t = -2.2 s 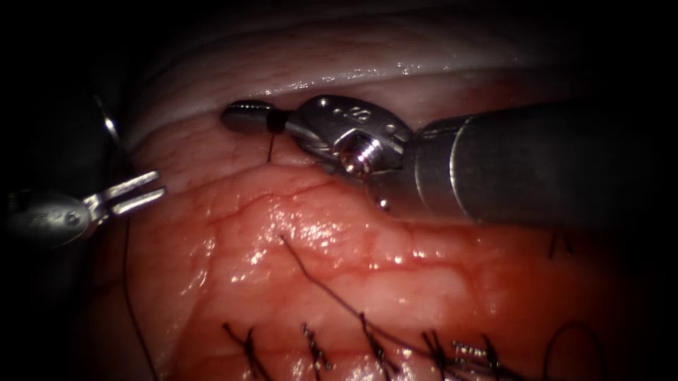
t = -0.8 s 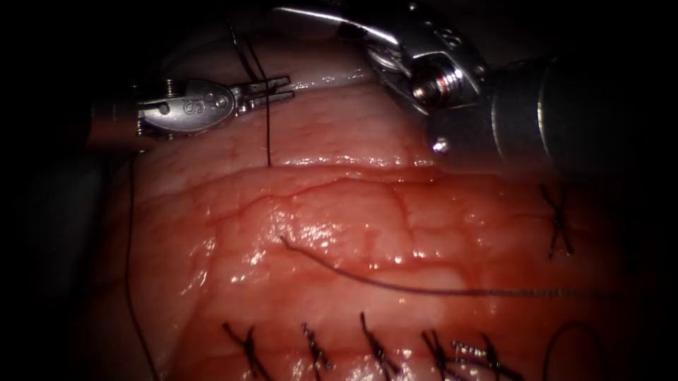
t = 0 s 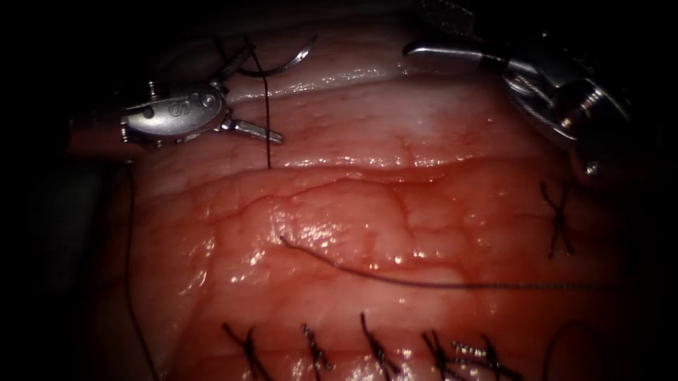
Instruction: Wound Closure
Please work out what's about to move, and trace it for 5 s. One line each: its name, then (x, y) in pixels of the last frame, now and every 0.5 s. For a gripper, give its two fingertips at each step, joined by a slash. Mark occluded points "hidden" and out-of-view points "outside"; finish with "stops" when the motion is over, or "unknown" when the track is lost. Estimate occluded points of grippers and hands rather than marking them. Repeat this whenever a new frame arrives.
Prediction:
black suture thread: (275, 212) (275, 212) (275, 210) (275, 210) (275, 210) (275, 211) (261, 213) (236, 216) (211, 219) (198, 218) (196, 217)
left gripper: (254, 44)/(282, 140) (160, 104)/(191, 198) (310, 204)/(325, 300) (454, 278)/(459, 379) (515, 255)/(529, 370) (471, 292)/(483, 375) (410, 320)/(418, 373) (368, 320)/(374, 361) (325, 320)/(329, 348) (301, 309)/(303, 330) (294, 302)/(295, 324)
right gripper: (420, 4)/(406, 51) (430, 50)/(422, 104) (440, 64)/(430, 118) (444, 81)/(433, 133) (435, 91)/(424, 143) (432, 93)/(420, 145) (411, 109)/(402, 167) (377, 137)/(375, 202) (344, 164)/(348, 237) (252, 199)/(270, 274) (169, 202)/(188, 282)

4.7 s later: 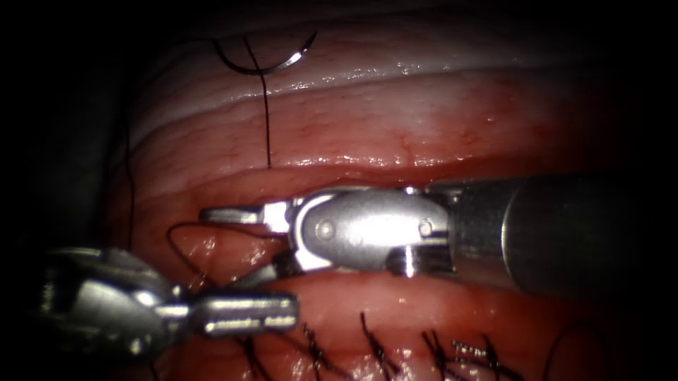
black suture thread: (196, 217) (196, 217) (196, 217) (197, 217) (215, 213) (244, 207) (273, 201) (273, 201) (256, 206) (234, 212) (217, 216)
left gripper: (296, 302)/(297, 322) (292, 303)/(293, 325) (289, 294)/(289, 317) (290, 293)/(290, 315) (316, 272)/(322, 308) (358, 235)/(371, 293) (399, 198)/(420, 278) (330, 187)/(362, 277) (260, 203)/(285, 271) (190, 226)/(204, 264) (136, 246)/(142, 261)
right gripper: (200, 215)/(226, 289) (148, 194)/(162, 277) (142, 205)/(170, 285) (132, 216)/(147, 255) (156, 200)/(157, 213) (202, 166)/(202, 179) (248, 132)/(248, 144) (246, 131)/(246, 142) (254, 143)/(254, 155) (264, 158)/(263, 170) (287, 147)/(284, 176)

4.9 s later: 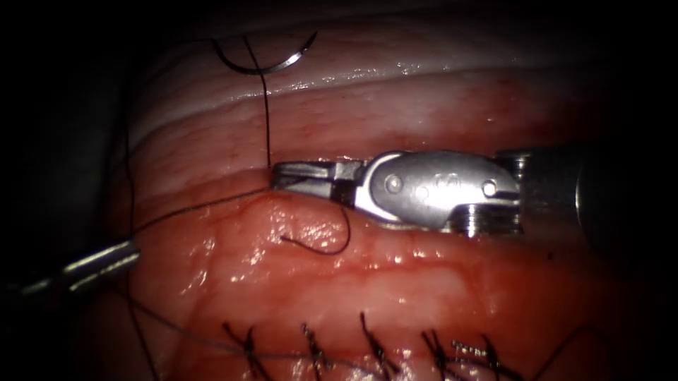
black suture thread: (217, 217) (215, 213) (219, 210) (229, 201) (233, 202) (233, 204) (240, 206) (235, 203) (229, 200) (228, 204) (230, 207)
left gripper: (133, 244)/(139, 258) (145, 248)/(151, 267) (150, 225)/(156, 243) (194, 175)/(200, 191) (245, 205)/(249, 220) (291, 238)/(295, 255) (275, 150)/(279, 167) (256, 139)/(258, 155) (237, 128)/(237, 142) (234, 166)/(235, 180) (277, 189)/(279, 203)
right gripper: (272, 170)/(271, 183) (322, 89)/(315, 153) (275, 142)/(276, 150) (222, 161)/(222, 173) (214, 135)/(213, 160) (223, 120)/(218, 192) (231, 163)/(229, 226) (222, 171)/(224, 233) (213, 179)/(219, 240) (224, 161)/(229, 199) (217, 156)/(215, 207)

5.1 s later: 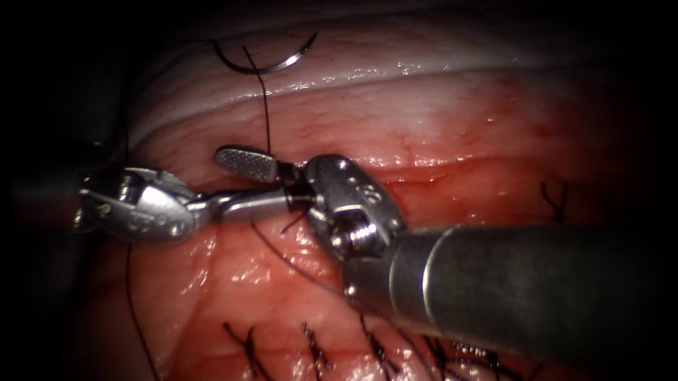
black suture thread: (231, 207) (235, 212) (242, 193) (242, 188) (238, 192) (235, 195) (232, 188) (229, 182) (225, 177) stops
left gripper: (286, 194)/(288, 207) (278, 225)/(283, 238) (290, 155)/(296, 167) (297, 133)/(302, 146) (276, 134)/(281, 147) (255, 135)/(260, 148) (251, 86)/(255, 98) (246, 36)/(251, 47) (230, 0)/(234, 5) outside outside
right gripper: (216, 155)/(212, 208) (228, 144)/(210, 197) (252, 89)/(214, 133) (267, 72)/(230, 111) (266, 85)/(244, 110) (265, 98)/(258, 109) (266, 140)/(261, 150) (267, 181)/(263, 191) (271, 225)/(266, 238) (259, 247)/(254, 261) (263, 241)/(259, 254)

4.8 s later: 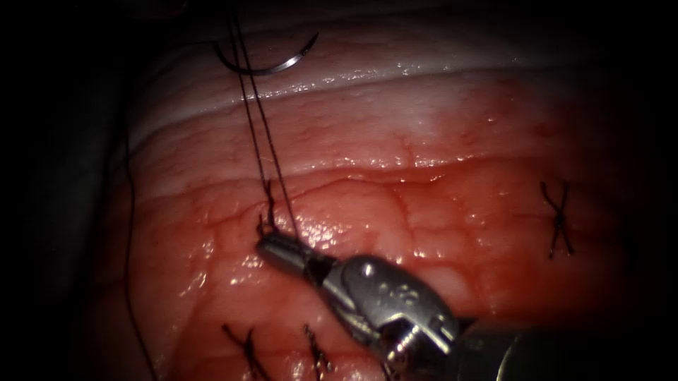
black suture thread: (222, 171) (226, 171) (228, 171) (230, 173) (227, 175) (221, 194) (217, 227) (217, 242) (223, 247) (230, 246) (233, 239)
left gripper: outside outside outside outside outside outside (215, 40)/(217, 49) (207, 105)/(208, 123) (246, 188)/(247, 207) (263, 266)/(263, 286) (266, 248)/(266, 263)
right gripper: (263, 236)/(257, 249) (264, 249)/(261, 261) (264, 252)/(260, 264) (266, 258)/(262, 271) (267, 260)/(257, 295) (274, 252)/(259, 316) (298, 213)/(284, 294) (294, 171)/(283, 250) (212, 180)/(212, 210) (144, 167)/(144, 179) (148, 138)/(147, 150)

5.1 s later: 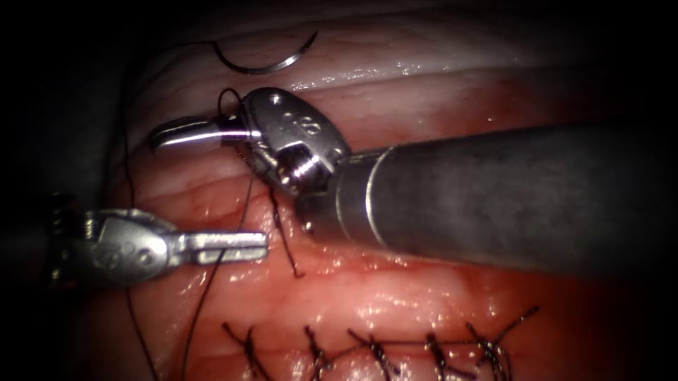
black suture thread: (233, 237) (233, 246) (233, 253) (233, 255) (233, 258) (233, 259) (238, 259) (246, 257) (250, 256) stops
left gripper: (267, 239)/(267, 254) (266, 196)/(266, 210) (261, 176)/(261, 189) (250, 190)/(250, 203) (246, 204)/(246, 216) (245, 232)/(245, 244) (260, 313)/(260, 327) outside outside outside outside
right gripper: (151, 132)/(150, 144) (208, 185)/(213, 197) (244, 224)/(266, 245) (249, 244)/(303, 286) (264, 272)/(299, 298) (267, 267)/(279, 276) (260, 202)/(270, 210) (249, 167)/(258, 176) (240, 157)/(248, 167) (237, 147)/(244, 158) (234, 140)/(240, 150)

